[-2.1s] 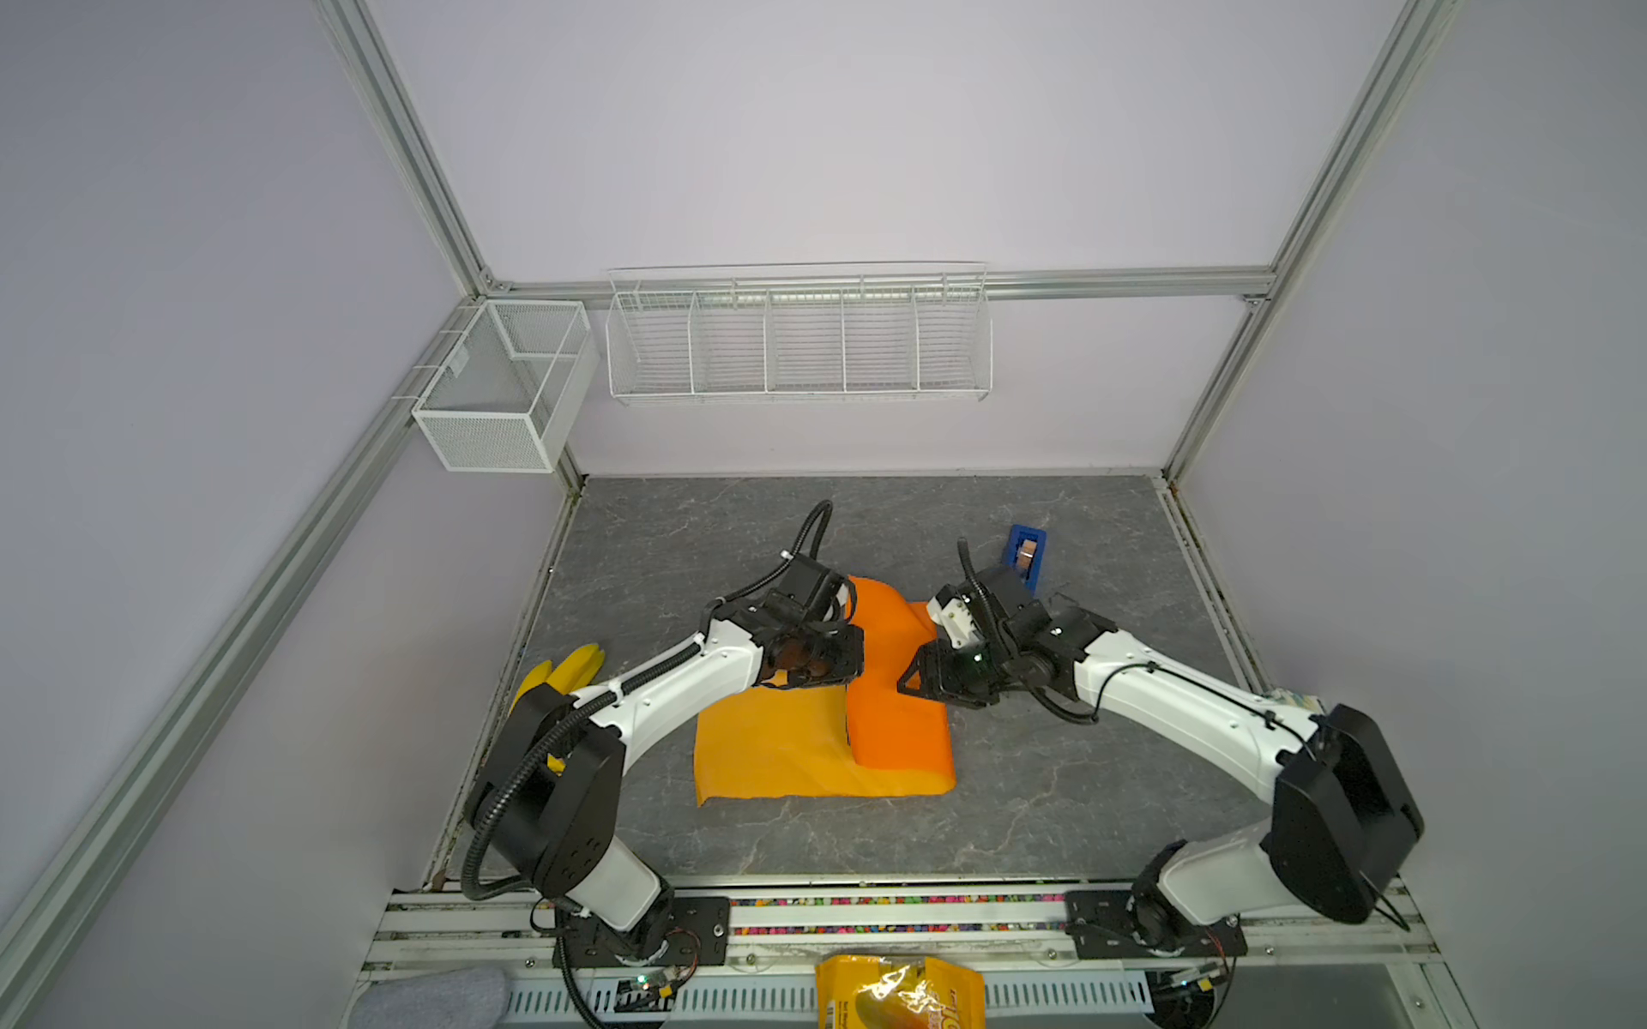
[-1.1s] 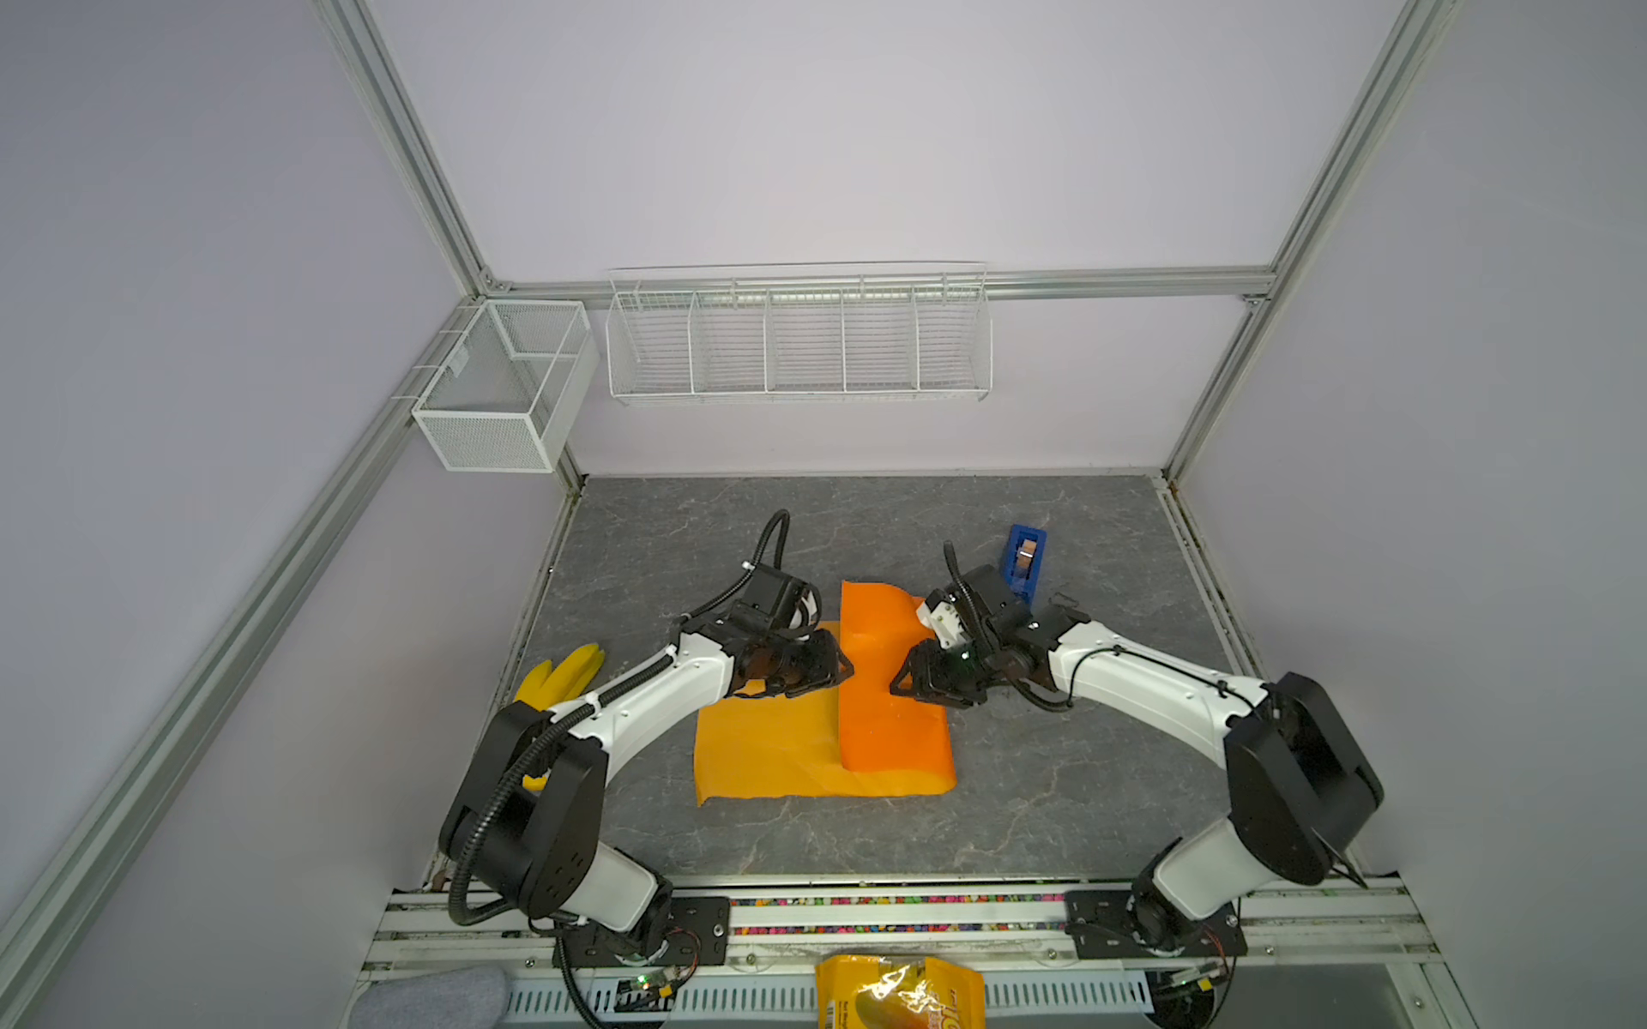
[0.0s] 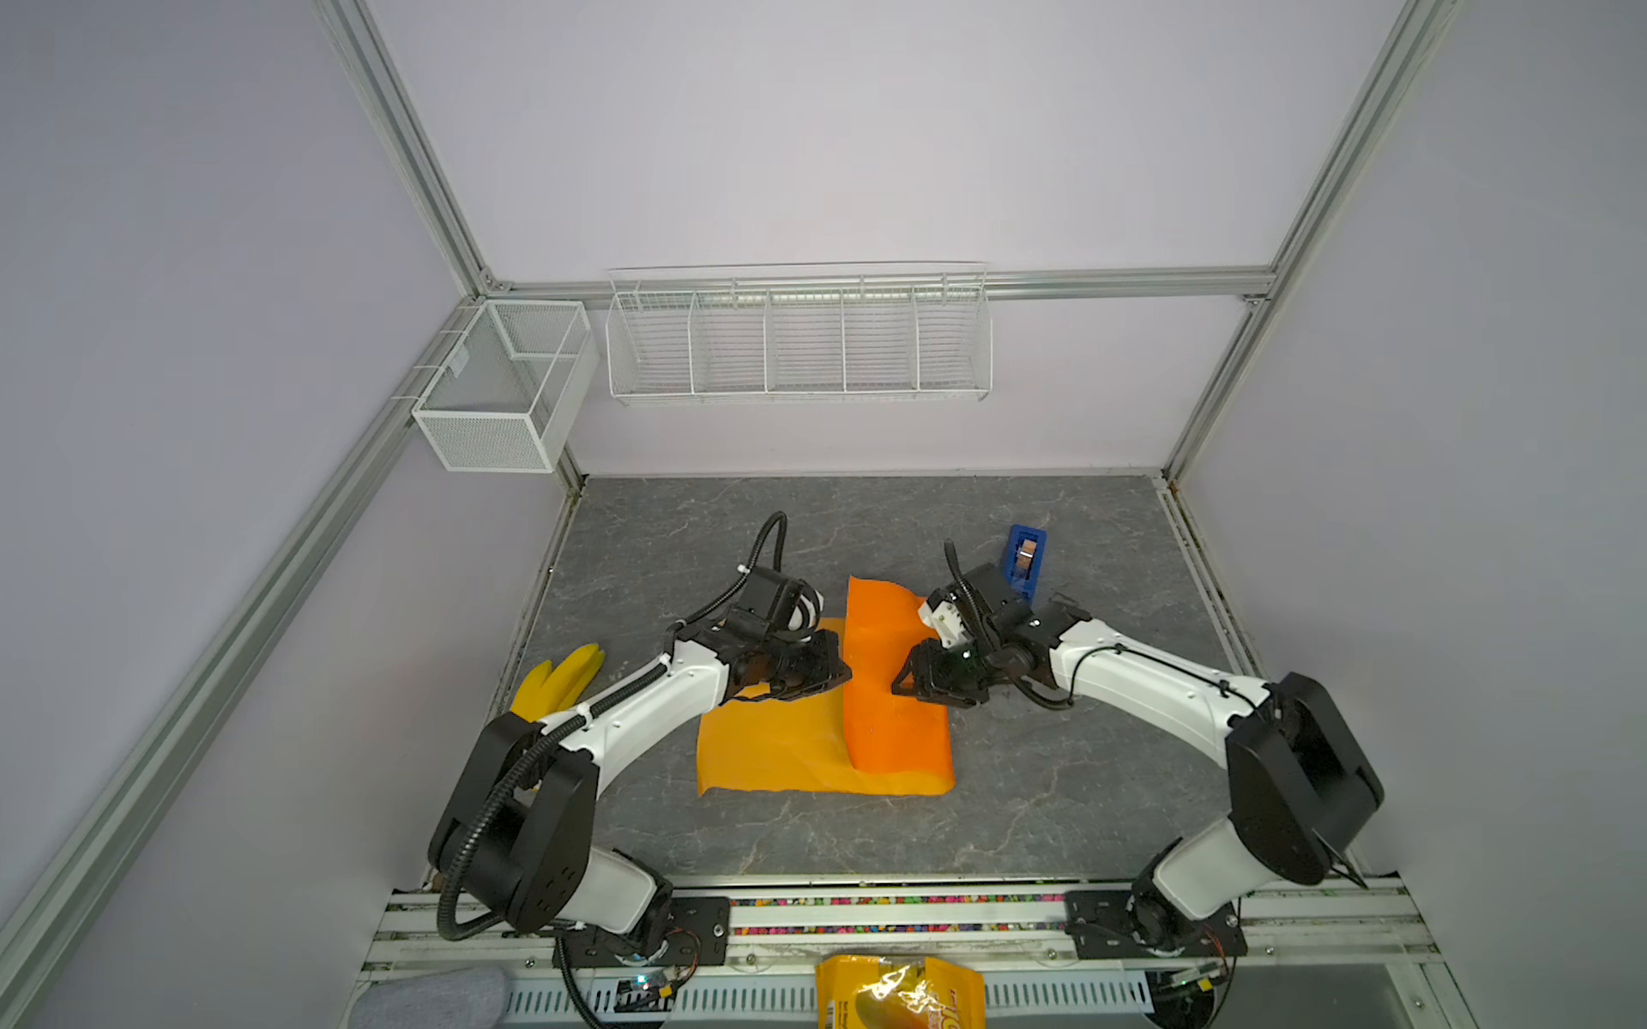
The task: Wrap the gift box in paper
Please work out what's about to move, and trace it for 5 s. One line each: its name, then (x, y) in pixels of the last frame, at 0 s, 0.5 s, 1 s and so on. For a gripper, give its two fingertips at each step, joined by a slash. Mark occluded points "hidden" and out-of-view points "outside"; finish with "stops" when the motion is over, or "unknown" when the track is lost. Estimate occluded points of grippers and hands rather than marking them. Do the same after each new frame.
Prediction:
robot's left gripper: (847, 674)/(848, 674) (834, 678)/(836, 678) (840, 681)/(841, 680) (848, 679)/(850, 679) (846, 675)/(854, 673) (853, 647)/(865, 642) (854, 646)/(856, 645) (853, 649)/(854, 648) (842, 653)/(857, 647) (852, 679)/(856, 677) (854, 682)/(855, 681)

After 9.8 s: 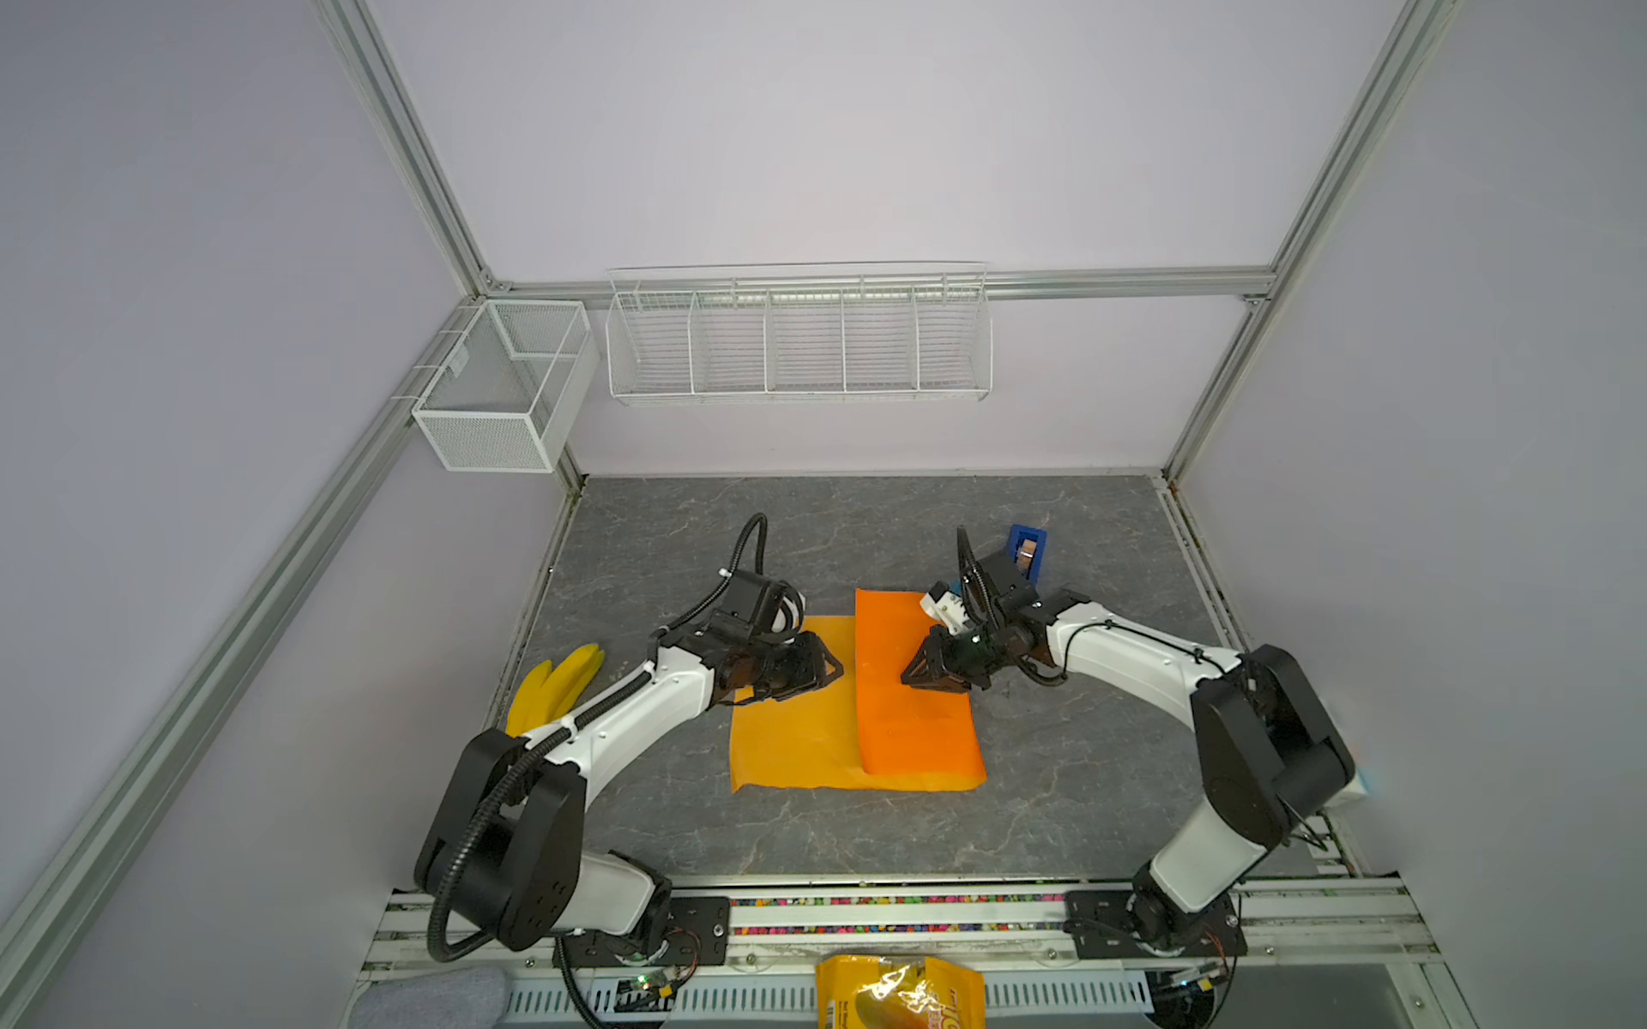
robot's left gripper: (821, 678)/(841, 670) (865, 694)/(887, 685) (871, 689)/(885, 684) (871, 689)/(884, 683) (858, 685)/(875, 679) (753, 698)/(791, 681) (730, 767)/(771, 744) (738, 719)/(772, 692) (746, 687)/(761, 675) (745, 681)/(749, 679) (760, 661)/(761, 660)
robot's right gripper: (903, 681)/(912, 684) (903, 680)/(912, 684) (928, 665)/(943, 670) (951, 675)/(972, 681) stops

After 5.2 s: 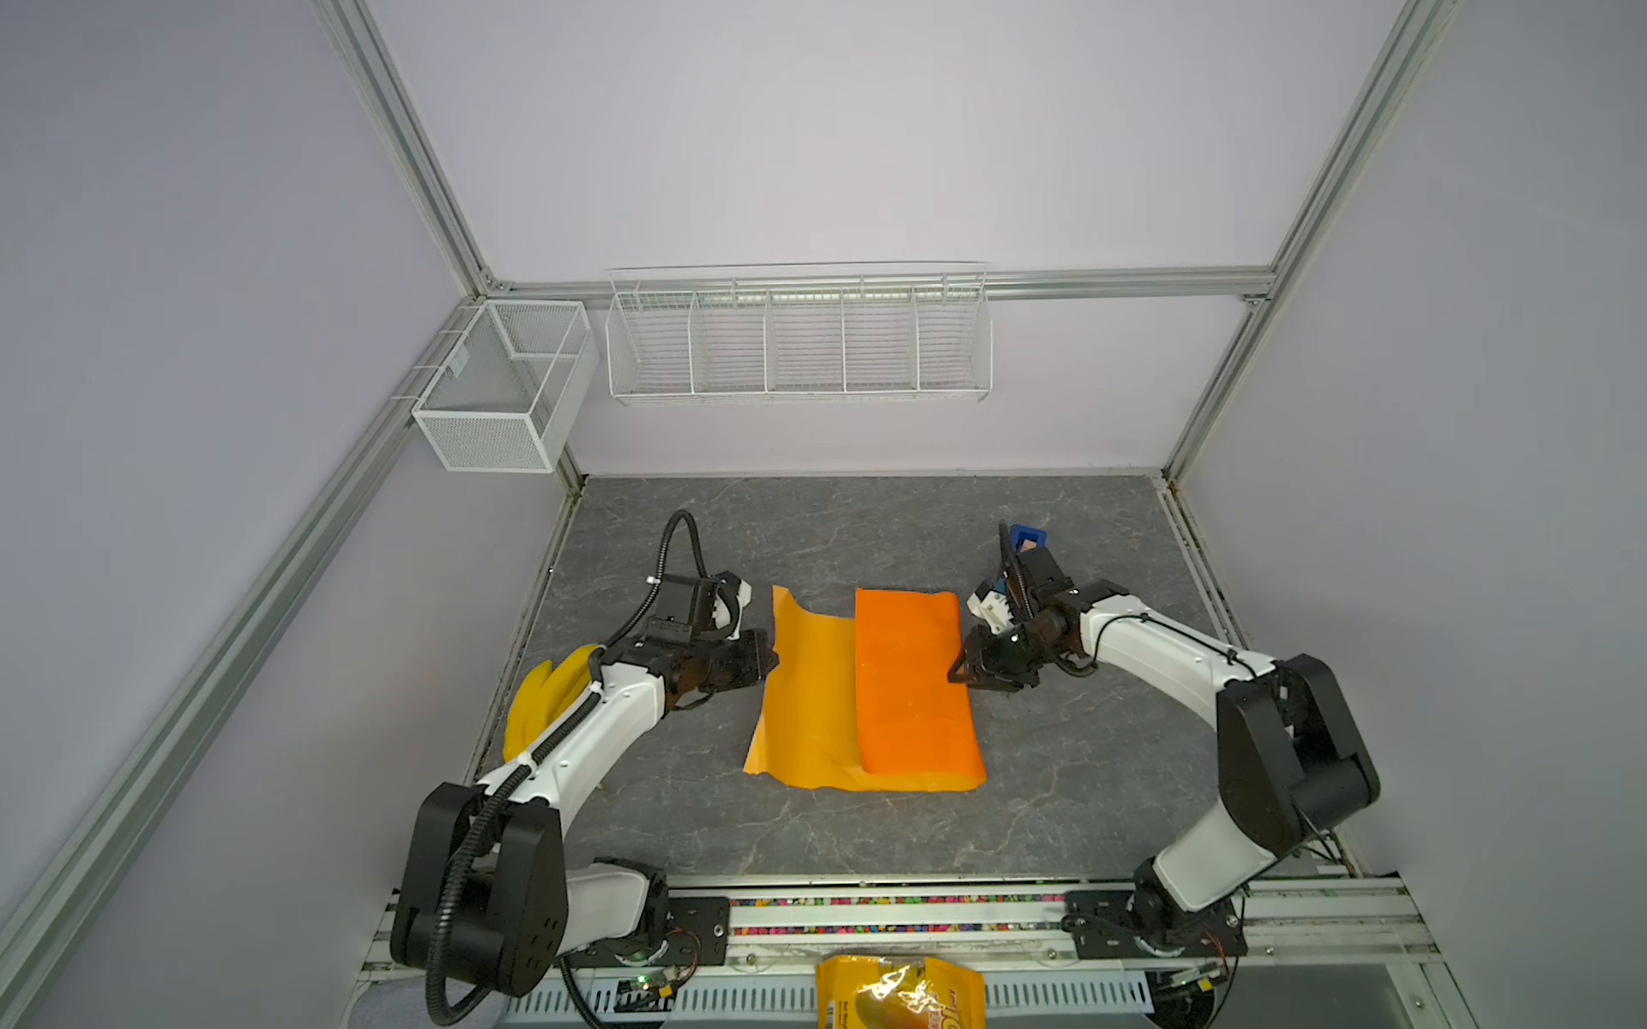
orange wrapping paper: (872, 692) (893, 692) (909, 690) stops
robot's left gripper: (774, 660)/(776, 660) (828, 652)/(830, 652) (896, 646)/(897, 645) (930, 659)/(931, 658) (945, 657)/(946, 656) (940, 669)/(941, 668) (939, 669)/(940, 668) (939, 669)/(940, 668) (945, 669)/(947, 669) (951, 671)/(959, 667) (952, 672)/(960, 667)

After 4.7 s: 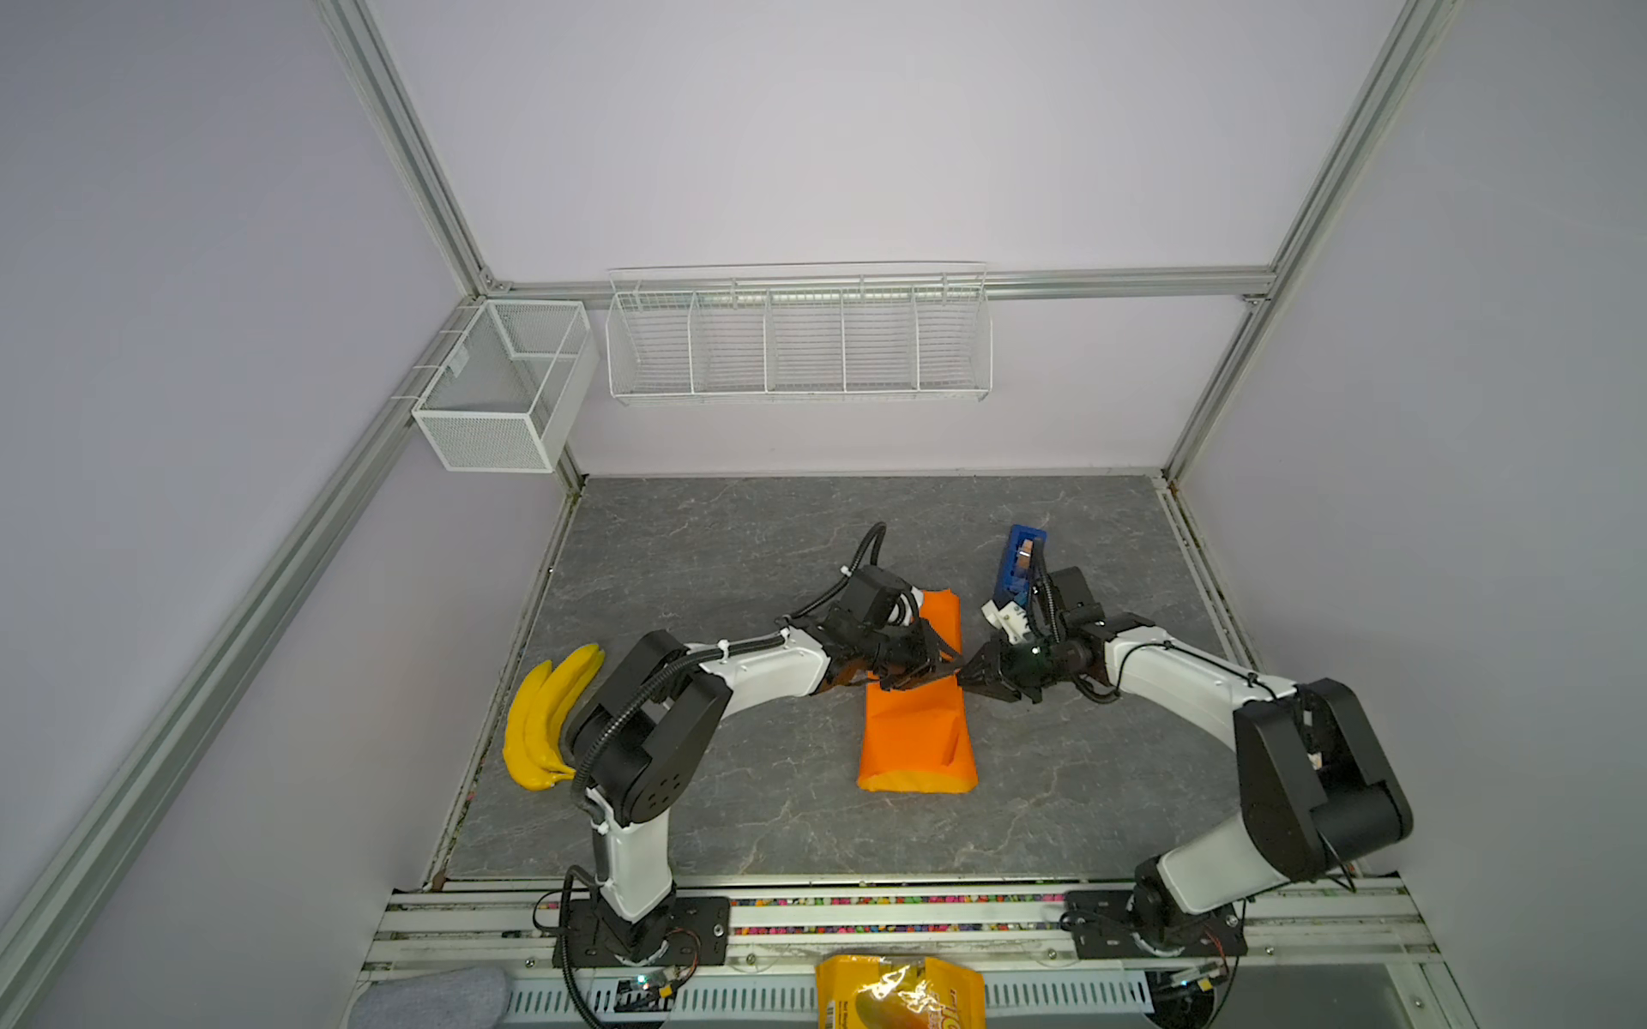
orange wrapping paper: (916, 692) (916, 692) (916, 692) (916, 692) (916, 692) (916, 692) (913, 692) (872, 689) (851, 678) stops
robot's left gripper: (952, 672)/(963, 666) (952, 672)/(959, 668) (952, 672)/(956, 669) (938, 671)/(946, 667) (914, 693)/(917, 693) (918, 693)/(921, 693) (916, 692)/(918, 691) (867, 650)/(871, 648) (856, 664)/(858, 663) stops
robot's right gripper: (954, 682)/(960, 686) (969, 655)/(982, 664) (947, 640)/(962, 652) (949, 642)/(957, 648) (948, 642)/(956, 648) (952, 654)/(974, 668) (947, 691)/(959, 698) (901, 700)/(911, 708) (875, 688)/(882, 697) (872, 685)/(880, 695) (914, 631)/(936, 649)

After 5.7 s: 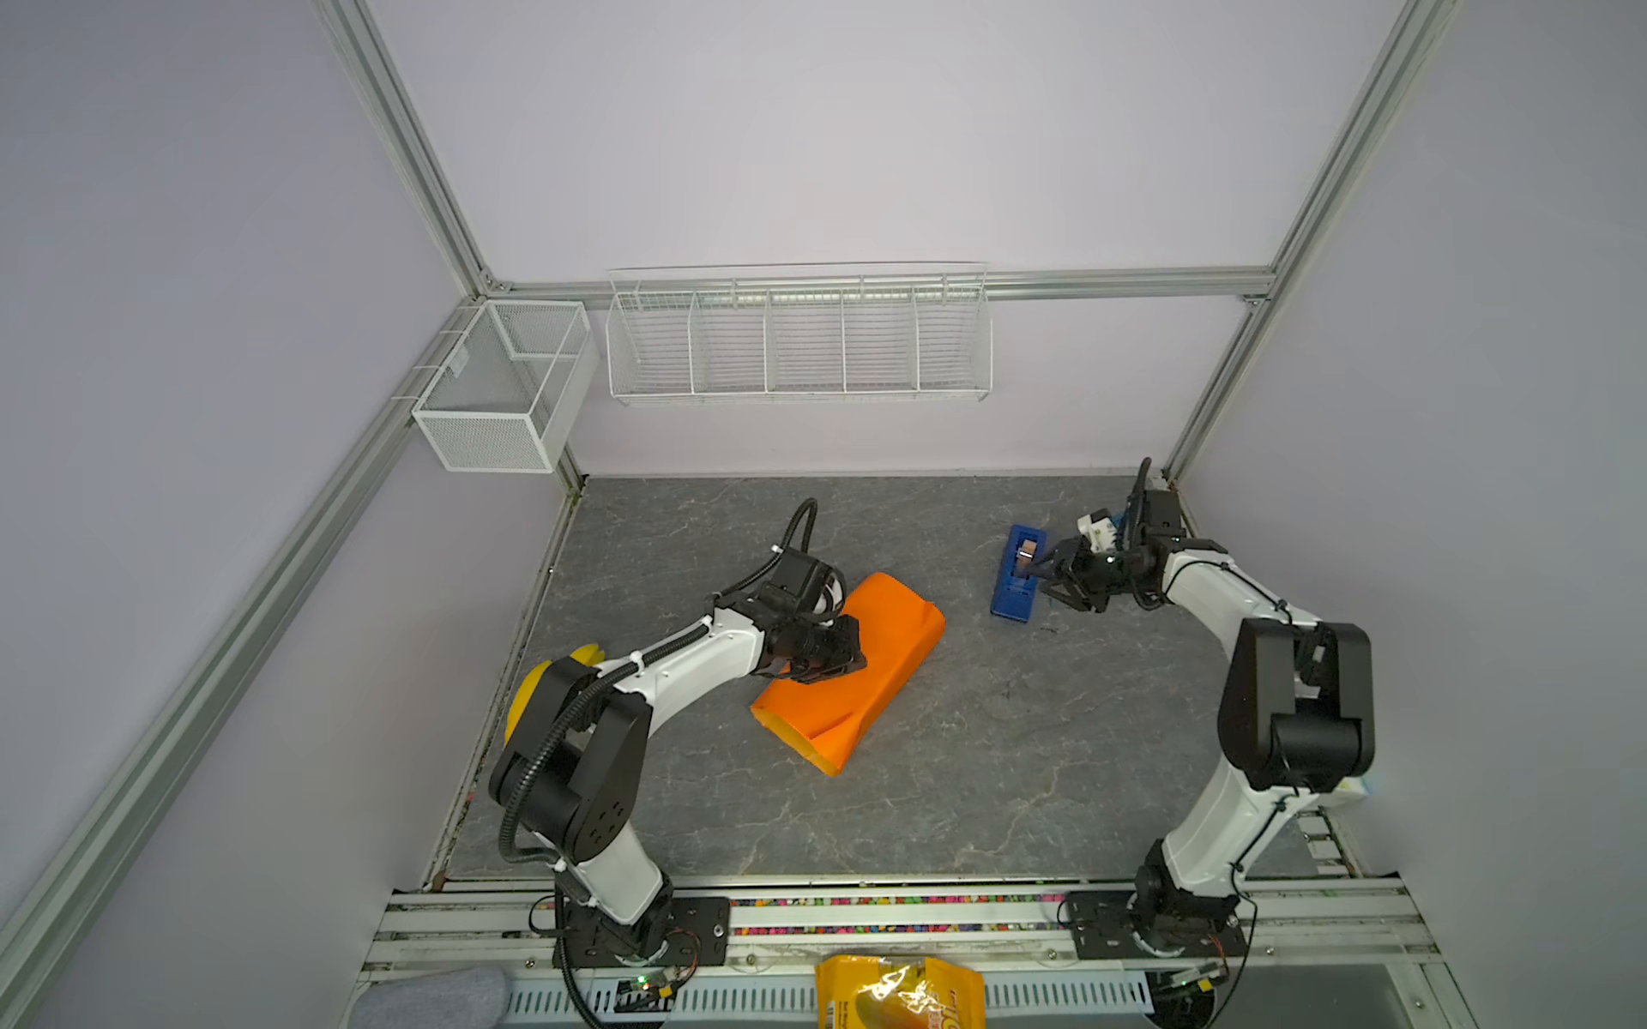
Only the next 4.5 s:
robot's right gripper: (1025, 569)/(1039, 587) (1019, 567)/(1028, 583) (1014, 565)/(1018, 576) (1014, 571)/(1015, 573) (1020, 566)/(1021, 568) (1009, 605)/(1009, 606) (1005, 627)/(1006, 629) (1015, 648)/(1017, 649) (1002, 636)/(1003, 637) (909, 658)/(910, 658)

